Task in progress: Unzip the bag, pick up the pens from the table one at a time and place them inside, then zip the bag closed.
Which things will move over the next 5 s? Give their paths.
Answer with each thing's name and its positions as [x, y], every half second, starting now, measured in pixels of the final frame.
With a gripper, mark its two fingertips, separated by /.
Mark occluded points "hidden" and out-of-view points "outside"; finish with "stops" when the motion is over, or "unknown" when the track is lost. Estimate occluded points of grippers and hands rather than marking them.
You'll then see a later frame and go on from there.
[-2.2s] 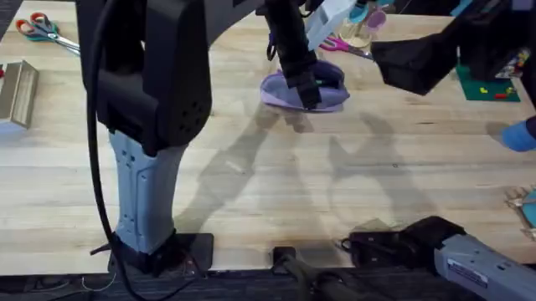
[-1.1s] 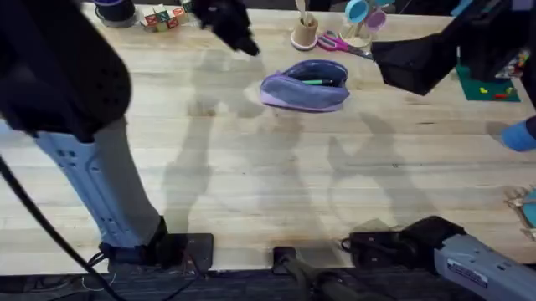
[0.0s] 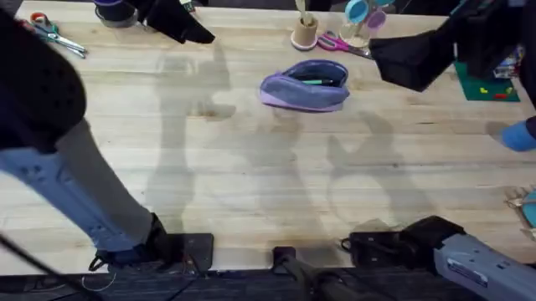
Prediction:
robot's left gripper: outside/[214, 32] [212, 28]/[216, 61] [236, 37]/[238, 74] [241, 45]/[244, 80] [245, 57]/[248, 88] stops
robot's right gripper: [374, 38]/outside [371, 37]/outside [371, 38]/outside [355, 46]/outside [344, 55]/[387, 12] [342, 58]/[385, 26] [313, 35]/[355, 25] [295, 14]/[336, 11] [272, 27]/[311, 23] [272, 26]/[311, 22] [273, 31]/[313, 28]

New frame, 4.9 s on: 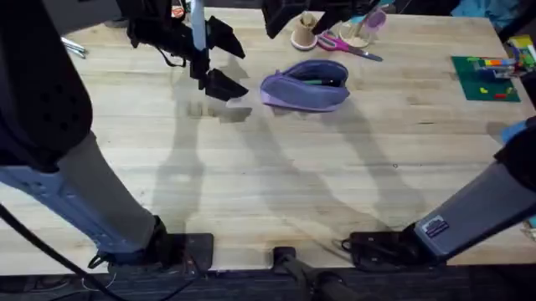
robot's right gripper: [274, 32]/[313, 29] [264, 38]/[301, 35] [260, 52]/[293, 48] [260, 68]/[292, 64] [269, 79]/[289, 76] [275, 78]/[276, 78] [276, 78]/[276, 78] [278, 58]/[278, 58] [279, 53]/[279, 53] [282, 45]/[282, 45] [280, 46]/[280, 46]

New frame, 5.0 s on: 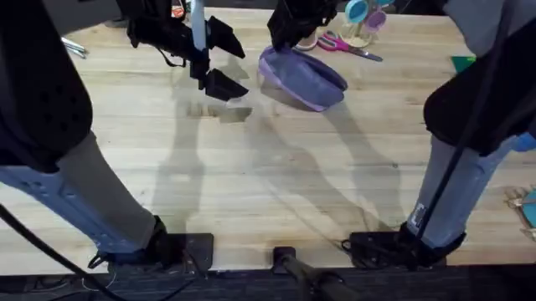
purple mesh zipper pouch: [302, 78] [302, 78] [302, 78] [302, 78] [302, 78] [301, 79] [300, 80] [297, 83] [297, 83] [296, 83] [292, 85]
robot's left gripper: [246, 56]/[249, 87] [251, 48]/[254, 81] [278, 41]/[279, 76] [280, 45]/[283, 67] [279, 57]/[279, 57] [280, 57]/[280, 57] [273, 64]/[273, 65] [271, 67]/[271, 67] [271, 67]/[271, 67] [270, 66]/[271, 69] [269, 56]/[275, 79]
robot's right gripper: [280, 46]/[280, 46] [280, 47]/[280, 47] [280, 47]/[280, 47] [280, 47]/[280, 47] [278, 49]/[278, 49] [280, 47]/[280, 47] [298, 17]/[298, 17] [332, 17]/[332, 17] [350, 19]/[350, 19] [331, 21]/[368, 19] [342, 5]/[383, 2]

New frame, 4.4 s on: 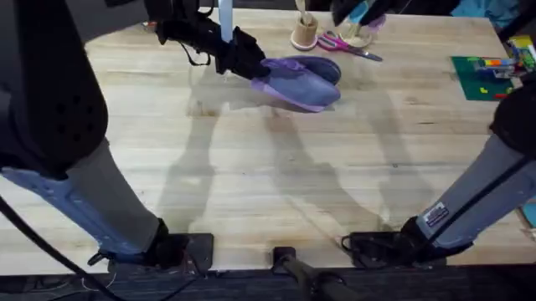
purple mesh zipper pouch: [297, 83] [293, 85] [289, 87] stops
robot's left gripper: [270, 66]/[271, 68] [269, 63]/[272, 72] [261, 67]/[269, 93] [226, 41]/[239, 70] [197, 42]/[215, 70] [195, 43]/[213, 72] [184, 39]/[202, 69] stops
robot's right gripper: [337, 21]/[363, 19] [337, 12]/[376, 9] outside [333, 4]/outside [340, 34]/[388, 6] [291, 2]/[339, 3] [260, 40]/[300, 52] [256, 67]/[291, 80] [256, 63]/[290, 75] [251, 67]/[282, 79] [236, 53]/[266, 71]

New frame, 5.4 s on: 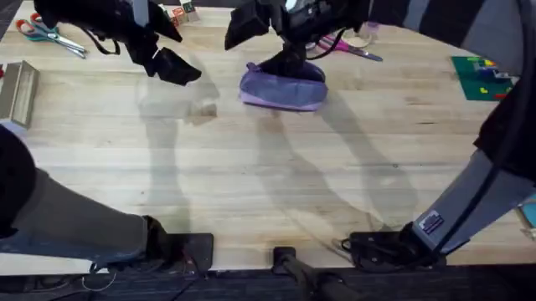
robot's left gripper: [183, 39]/[201, 69] [183, 39]/[201, 69] [183, 39]/[201, 69] [183, 39]/[201, 69] [184, 40]/[200, 70] [190, 48]/[196, 86] [180, 57]/[184, 95] [185, 60]/[188, 95] stops
robot's right gripper: [228, 46]/[256, 67] [221, 43]/[247, 68] [221, 43]/[247, 68] [214, 21]/[240, 50] [218, 34]/[254, 47] [211, 39]/[263, 23] [223, 30]/[278, 11] [222, 30]/[277, 11] [221, 53]/[275, 43] [209, 89]/[259, 75] [212, 85]/[262, 72]

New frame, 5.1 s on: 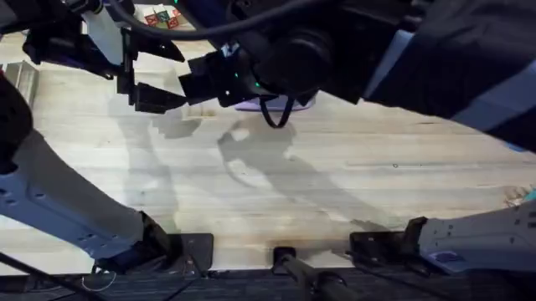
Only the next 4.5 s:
robot's left gripper: [185, 59]/[188, 95] [185, 60]/[188, 95] [185, 59]/[188, 95] [185, 59]/[188, 95] [185, 59]/[188, 95] [185, 59]/[188, 95] [185, 59]/[188, 95] [185, 59]/[188, 95] [191, 54]/[195, 91] [218, 47]/[220, 84]
robot's right gripper: [212, 85]/[262, 72] [212, 95]/[259, 81] [216, 91]/[261, 84] [215, 89]/[258, 84] [219, 87]/[257, 83] [233, 85]/[256, 83] [244, 85]/[244, 85] [244, 84]/[245, 84] [243, 71]/[243, 71] [243, 71]/[243, 71]

